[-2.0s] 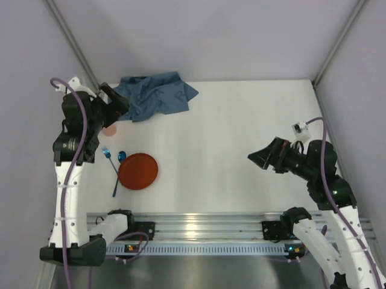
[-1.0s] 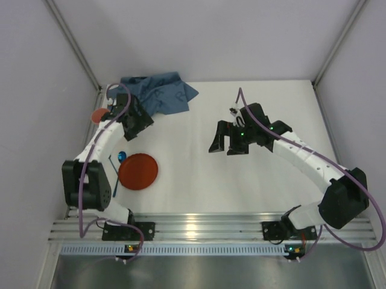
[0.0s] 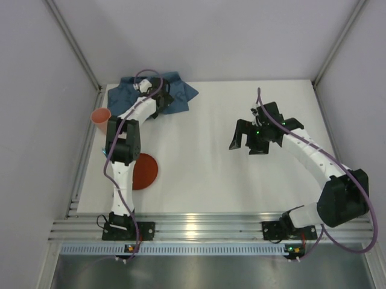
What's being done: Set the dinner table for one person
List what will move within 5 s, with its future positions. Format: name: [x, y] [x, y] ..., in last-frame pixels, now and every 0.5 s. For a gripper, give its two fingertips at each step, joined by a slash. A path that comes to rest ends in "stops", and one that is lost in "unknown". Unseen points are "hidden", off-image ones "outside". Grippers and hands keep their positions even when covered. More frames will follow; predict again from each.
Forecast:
blue lettered placemat: [152, 96] [156, 100] [163, 106] [189, 124] [191, 125] [191, 125] [191, 125] [209, 130] stops
red plate: [138, 171] [138, 171] [138, 171] [139, 172] [139, 172] [139, 172] [139, 172] [146, 182] stops
robot's left gripper: [157, 114]/[168, 103] [165, 107]/[167, 105] [192, 122]/[192, 122] [215, 145]/[234, 141] [155, 135]/[172, 124] [148, 141]/[164, 130] [142, 138]/[157, 127] [146, 140]/[160, 129] [145, 143]/[159, 132] [134, 149]/[149, 138] [129, 171]/[144, 159]
robot's right gripper: [231, 148]/[249, 152] [232, 147]/[251, 151] [239, 143]/[258, 148] [250, 154]/[267, 163] [244, 157]/[259, 168] [242, 140]/[254, 150] [240, 150]/[240, 150] [264, 162]/[264, 162] [262, 163]/[263, 164] [248, 150]/[264, 157] [177, 170]/[193, 169]

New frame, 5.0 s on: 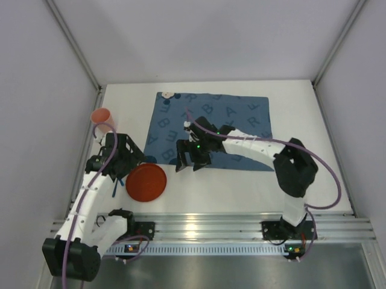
red plate: [146, 182] [146, 182] [141, 183] [148, 162] [156, 158] [157, 157] [157, 157] [157, 158] [157, 158] [196, 123] [201, 132]
robot's left gripper: [128, 171]/[144, 159] [128, 173]/[142, 160] [124, 174]/[138, 160] [119, 170]/[135, 157] [123, 159]/[139, 147] [125, 160]/[141, 148] [130, 165]/[145, 153] [129, 165]/[144, 154] [129, 163]/[144, 152] [126, 153]/[142, 141] [126, 155]/[143, 145]
robot's right gripper: [177, 170]/[193, 169] [159, 182]/[174, 180] [159, 181]/[162, 181] [163, 168]/[163, 168] [227, 115]/[227, 115] [189, 137]/[199, 138] [173, 149]/[183, 148] [168, 155]/[176, 154] [175, 155]/[175, 155] [213, 127]/[213, 127] [218, 137]/[219, 137]

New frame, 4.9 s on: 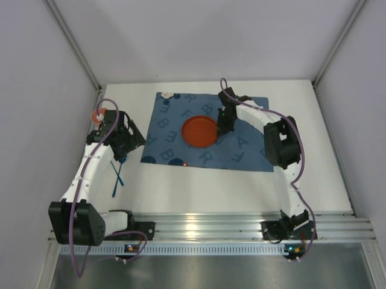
blue metal spoon: [119, 172] [119, 172] [119, 172] [124, 170] [129, 168] [132, 147] [185, 129] [224, 131] [241, 138] stops
robot's left gripper: [126, 155]/[143, 144] [122, 155]/[139, 145] [111, 168]/[126, 159] [122, 169]/[129, 165] [129, 166]/[129, 166] [125, 147]/[125, 147] [185, 120]/[185, 120] [243, 136]/[243, 136] [237, 125]/[251, 124] [147, 128]/[161, 120] [104, 174]/[114, 165]
robot's right gripper: [217, 135]/[217, 135] [212, 135]/[229, 139] [219, 120]/[238, 125] [224, 132]/[243, 137] [228, 135]/[247, 140] [230, 129]/[249, 134] [246, 126]/[266, 132] [266, 146]/[287, 155] [266, 152]/[288, 159] [257, 152]/[278, 158] [252, 152]/[271, 158]

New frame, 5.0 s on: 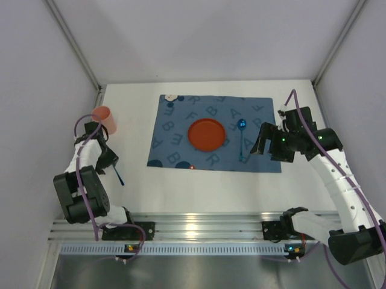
blue metal fork: [113, 165] [113, 165] [114, 164] [150, 139] [171, 133] stops
pink cup: [104, 120] [104, 120] [104, 120] [104, 120] [104, 120] [104, 120] [104, 120] [104, 120] [104, 120] [111, 114] [162, 110]
robot's left gripper: [104, 173]/[114, 166] [111, 171]/[115, 168] [115, 164]/[115, 164] [151, 129]/[151, 129] [171, 134]/[171, 134] [165, 132]/[175, 132] [111, 115]/[120, 110] [91, 125]/[98, 118] [94, 123]/[101, 115] [102, 119]/[102, 118] [151, 105]/[152, 105]
robot's right gripper: [252, 152]/[271, 158] [253, 152]/[273, 157] [254, 151]/[274, 157] [255, 152]/[275, 158] [259, 156]/[280, 162] [257, 157]/[278, 163] [255, 153]/[275, 159] [255, 152]/[275, 158] [258, 151]/[278, 159] [258, 155]/[278, 164] [231, 123]/[250, 130]

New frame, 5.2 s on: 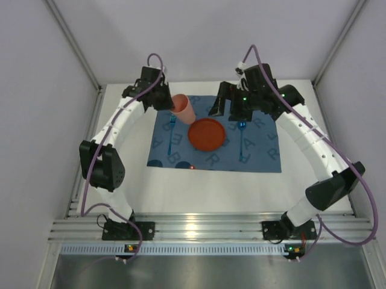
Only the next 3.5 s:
pink cup: [183, 108] [212, 135] [216, 136] [241, 100] [253, 104] stops
robot's left gripper: [172, 107]/[173, 107] [204, 130]/[205, 130] [191, 130]/[214, 131] [163, 140]/[186, 139] [153, 144]/[175, 142] [151, 143]/[173, 140] [157, 135]/[178, 131] [138, 135]/[159, 130]
robot's right gripper: [210, 115]/[229, 119] [207, 130]/[223, 133] [224, 136]/[225, 136] [258, 98]/[259, 98] [260, 109]/[261, 109] [251, 102]/[268, 110] [251, 101]/[272, 104] [254, 160]/[267, 159]

